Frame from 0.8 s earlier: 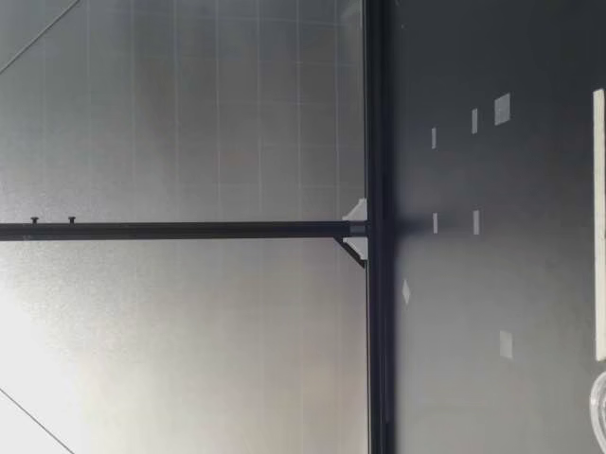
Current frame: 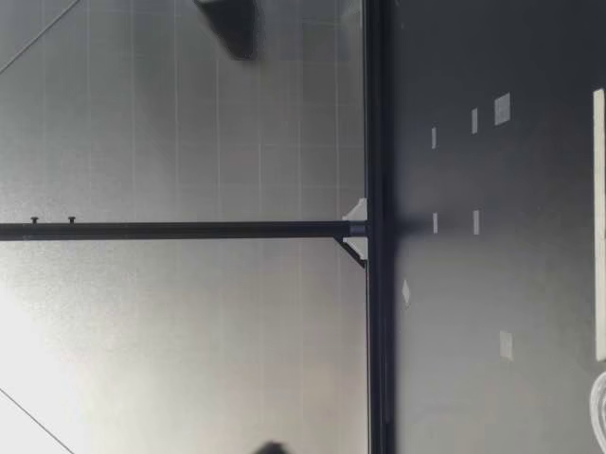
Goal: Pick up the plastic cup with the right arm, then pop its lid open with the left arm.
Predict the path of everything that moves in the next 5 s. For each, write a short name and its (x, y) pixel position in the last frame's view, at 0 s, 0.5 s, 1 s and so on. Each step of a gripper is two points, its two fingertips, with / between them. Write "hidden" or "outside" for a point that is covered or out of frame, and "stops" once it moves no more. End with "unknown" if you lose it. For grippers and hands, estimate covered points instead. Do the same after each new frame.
translucent plastic cup with lid: (601, 413) (601, 413) (601, 413) (600, 413) (599, 416) (602, 430) (603, 435) (602, 435) (533, 403) (418, 348) (303, 294)

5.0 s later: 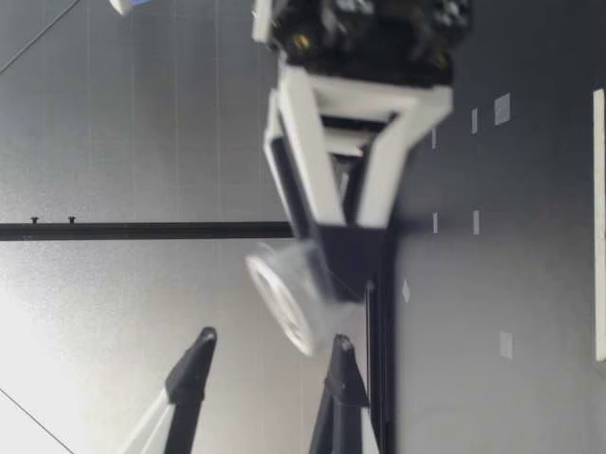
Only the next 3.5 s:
translucent plastic cup with lid: (303, 294) (260, 232) (218, 170) (212, 143) (248, 161) (259, 164) (258, 166) (259, 170)
left gripper: (209, 330)/(342, 338) (240, 339)/(327, 360) (271, 348)/(312, 381) (286, 352)/(300, 391) (281, 349)/(296, 385) stops
right gripper: (349, 301)/(324, 287) (299, 249)/(288, 247) (249, 197)/(252, 207) (238, 177)/(249, 193) (276, 193)/(282, 207) (287, 194)/(294, 208) (286, 196)/(292, 209) (287, 200)/(293, 212)

